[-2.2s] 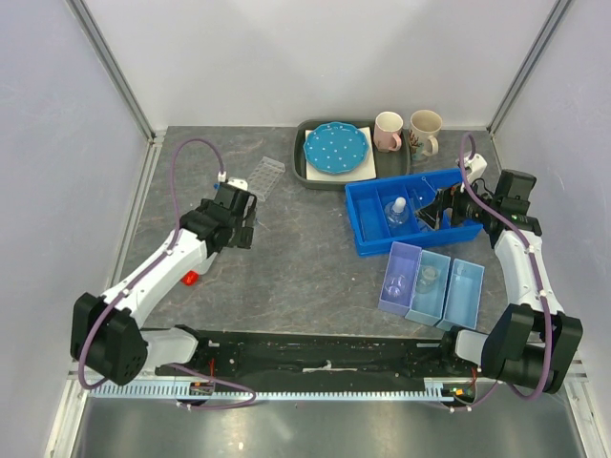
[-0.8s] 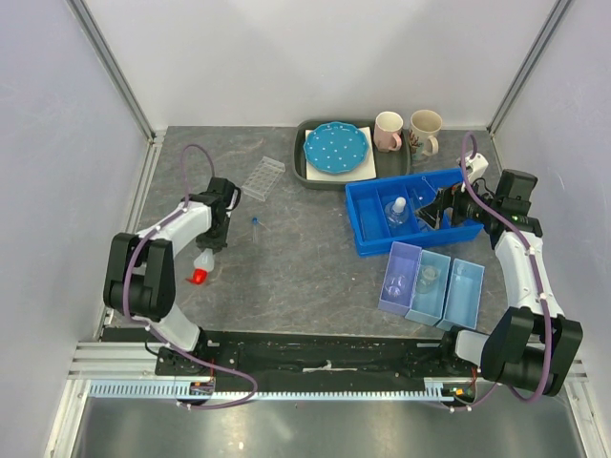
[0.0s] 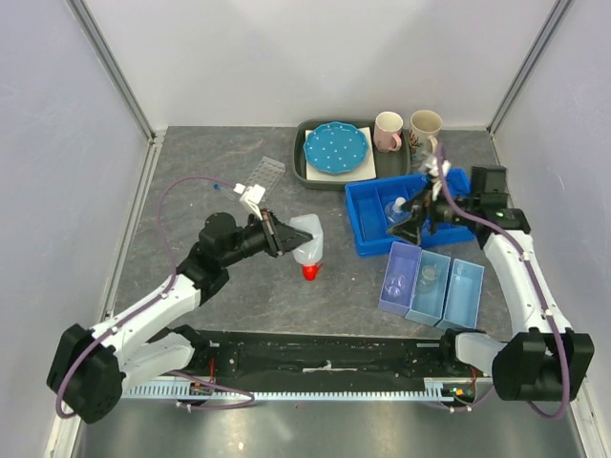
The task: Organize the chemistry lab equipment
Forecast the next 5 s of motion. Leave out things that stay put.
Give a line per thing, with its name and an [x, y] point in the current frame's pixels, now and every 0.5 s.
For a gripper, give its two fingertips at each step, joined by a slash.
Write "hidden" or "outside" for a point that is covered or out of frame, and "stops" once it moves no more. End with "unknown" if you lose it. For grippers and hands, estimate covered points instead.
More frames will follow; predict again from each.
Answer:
wash bottle with red cap: [307, 243] [349, 225] [350, 223] [369, 217] [441, 242] [455, 252] [464, 260] [471, 267] [462, 274] [460, 287] [460, 291]
robot's left gripper: [309, 234]/[310, 234] [352, 218]/[353, 218] [355, 215]/[356, 215] [316, 212]/[334, 216] [251, 203]/[279, 218] [244, 218]/[271, 235] [245, 218]/[272, 235] [245, 218]/[272, 235] [245, 218]/[272, 235] [245, 218]/[272, 235] [238, 215]/[267, 231]
robot's right gripper: [387, 230]/[399, 208] [350, 252]/[353, 232] [341, 248]/[342, 240] [360, 243]/[369, 229] [441, 263]/[453, 248] [462, 277]/[477, 273] [464, 281]/[477, 280] [460, 285]/[473, 284] [456, 289]/[472, 287] [467, 273]/[488, 268] [463, 237]/[488, 224]

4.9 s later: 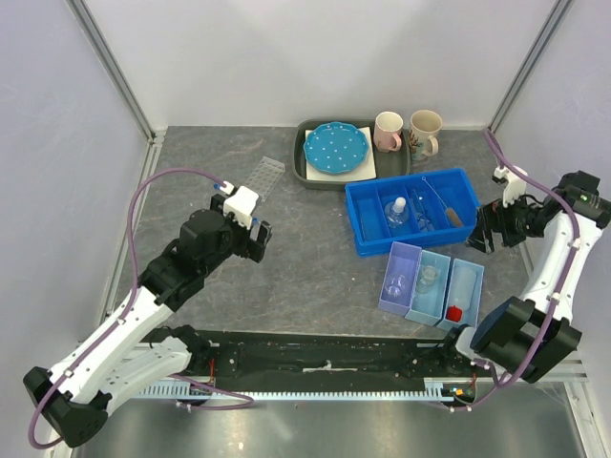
blue-capped test tube: [255, 230] [255, 230] [255, 230] [255, 230] [255, 230] [255, 229] [262, 218] [269, 213] [271, 212] [274, 213] [277, 216]
robot's left gripper: [240, 216]/[269, 232] [225, 216]/[253, 218] [244, 221]/[261, 218] [247, 233]/[263, 233] [253, 233]/[258, 234] [256, 235]/[256, 235] [263, 218]/[263, 218] [270, 216]/[270, 216] [272, 216]/[272, 216] [274, 217]/[274, 217] [277, 217]/[277, 217]
robot's right gripper: [466, 241]/[491, 228] [426, 204]/[447, 189] [417, 214]/[436, 201] [416, 214]/[435, 202] [415, 215]/[434, 203] [413, 217]/[433, 205] [416, 221]/[437, 207] [426, 219]/[448, 201] [430, 234]/[453, 215] [434, 233]/[458, 211] [435, 239]/[460, 217]

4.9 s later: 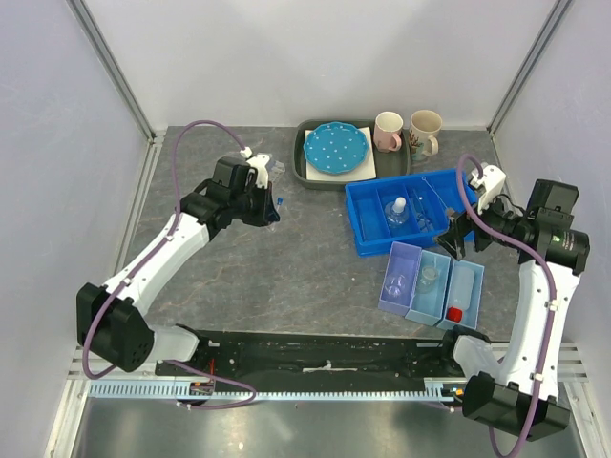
blue-capped test tube: [276, 215] [282, 220] [290, 224] [306, 223] [311, 222] [316, 221] [321, 220] [322, 225] [322, 233] [321, 238] [308, 233]
robot's left gripper: [277, 217]/[277, 217] [282, 224]/[282, 224] [292, 229]/[292, 229] [308, 226]/[308, 226] [311, 221]/[311, 221] [323, 223]/[323, 223] [324, 223]/[324, 223] [307, 222]/[325, 222] [301, 220]/[320, 218] [316, 225]/[323, 225] [309, 220]/[309, 220]
robot's right gripper: [435, 237]/[460, 215] [424, 250]/[445, 225] [391, 262]/[391, 239] [364, 242]/[364, 222] [322, 245]/[326, 225] [320, 239]/[324, 229] [320, 238]/[320, 236] [321, 241]/[321, 240] [321, 249]/[322, 248] [321, 254]/[322, 252] [323, 262]/[326, 243]

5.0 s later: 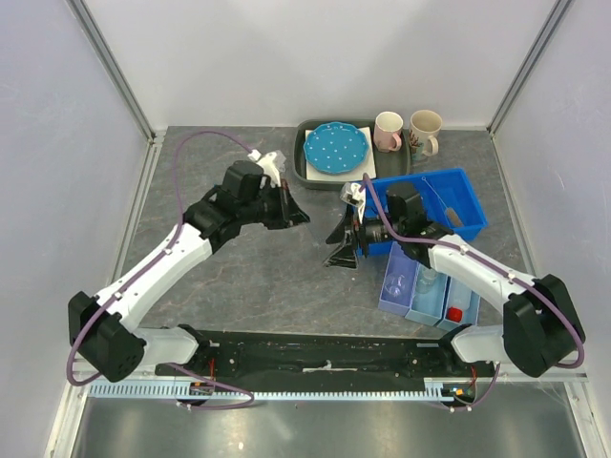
blue-capped test tube: [306, 232] hidden hidden hidden hidden hidden hidden hidden [258, 167] stops
robot's left gripper: [306, 218]/[306, 218] [254, 167]/[254, 167] [255, 144]/[255, 144] [257, 148]/[257, 148] [257, 150]/[257, 150] [257, 155]/[257, 155] [256, 162]/[258, 161] [250, 171]/[267, 168] [227, 171]/[253, 165] [211, 218]/[230, 205] [214, 227]/[225, 220]
robot's right gripper: [324, 262]/[326, 241] [338, 252]/[342, 226] [339, 255]/[343, 229] [340, 256]/[344, 231] [340, 255]/[345, 230] [340, 254]/[345, 229] [341, 254]/[346, 229] [342, 254]/[346, 228] [348, 248]/[355, 222] [353, 242]/[362, 216] [354, 241]/[364, 215]

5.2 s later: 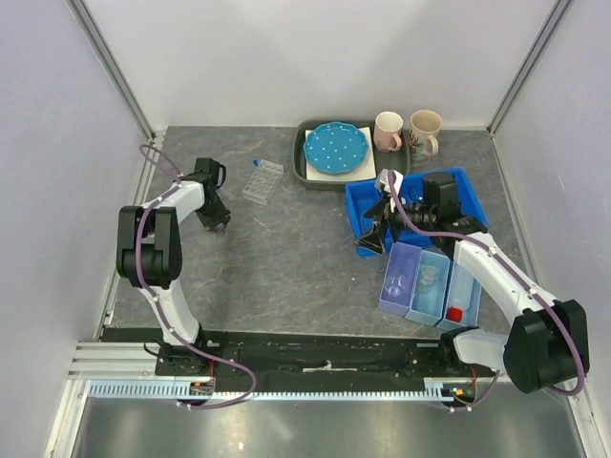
blue-capped test tube: [220, 225] [222, 226] [248, 230] [314, 221] [333, 218] [338, 217] [339, 219] [340, 222] [338, 227] [335, 231] hidden
robot's left gripper: [216, 230]/[223, 226] [220, 229]/[220, 229] [248, 231]/[248, 231] [319, 223]/[319, 223] [335, 219]/[335, 219] [340, 219]/[340, 219] [336, 223]/[346, 221] [314, 212]/[333, 210] [328, 215]/[339, 215] [335, 217]/[335, 217] [265, 180]/[265, 180]
robot's right gripper: [354, 241]/[364, 215] [354, 241]/[363, 216] [350, 240]/[357, 216] [336, 244]/[342, 227] [335, 238]/[341, 225] [336, 234]/[338, 231] [338, 236]/[339, 235] [339, 239]/[340, 238] [338, 245]/[339, 243] [337, 251]/[341, 238] [340, 251]/[348, 228]

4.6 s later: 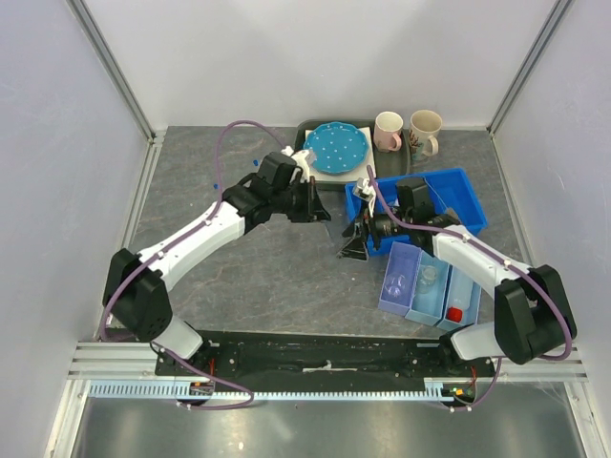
blue-capped test tube: [329, 232] hidden hidden hidden hidden hidden hidden [256, 173] stops
robot's left gripper: [327, 217]/[327, 217] [254, 172]/[254, 172] [254, 161]/[254, 161] [253, 157]/[253, 157] [254, 163]/[254, 163] [252, 168]/[259, 167] [243, 168]/[262, 165] [219, 179]/[237, 166] [221, 195]/[234, 186] [225, 198]/[230, 194] [222, 205]/[224, 204]
robot's right gripper: [337, 254]/[342, 235] [341, 251]/[348, 228] [342, 249]/[350, 227] stops

